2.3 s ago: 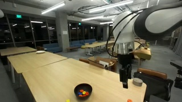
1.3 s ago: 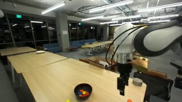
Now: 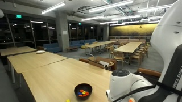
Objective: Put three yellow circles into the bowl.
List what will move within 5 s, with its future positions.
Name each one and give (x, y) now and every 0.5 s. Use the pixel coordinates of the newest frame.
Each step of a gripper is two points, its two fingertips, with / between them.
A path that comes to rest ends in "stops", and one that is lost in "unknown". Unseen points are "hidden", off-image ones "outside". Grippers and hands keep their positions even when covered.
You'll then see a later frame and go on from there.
orange ring: hidden hidden hidden hidden hidden hidden hidden (95, 98) (92, 82) (88, 85) (84, 94)
gripper: outside outside outside outside outside outside outside (95, 94)/(91, 97) (92, 81)/(89, 83) (90, 83)/(86, 85) (90, 85)/(84, 87)

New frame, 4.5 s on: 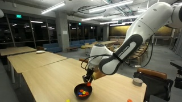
orange ring: (89, 84) (85, 93) (83, 94) stops
gripper: (90, 83)/(86, 84) (89, 85)/(84, 87) (93, 88)/(85, 91) outside outside outside outside outside outside outside outside

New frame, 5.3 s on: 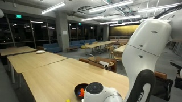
gripper: outside outside outside outside outside outside outside outside (87, 89)/(84, 93) (91, 84)/(87, 87) (89, 89)/(85, 91)

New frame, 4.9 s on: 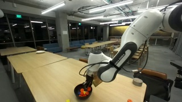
orange ring: (89, 89) (87, 91) (85, 95) stops
gripper: (89, 88)/(86, 90) (87, 89)/(84, 92) (90, 87)/(83, 91) (94, 92)/(86, 98) outside outside outside outside outside outside outside

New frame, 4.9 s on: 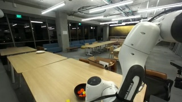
orange ring: hidden hidden hidden hidden hidden hidden (88, 89) (85, 91) (82, 93) stops
gripper: outside outside outside outside outside (90, 90)/(86, 93) (91, 86)/(87, 88) (91, 88)/(86, 91) (94, 87)/(86, 92) (101, 76)/(93, 80) (119, 68)/(112, 72)

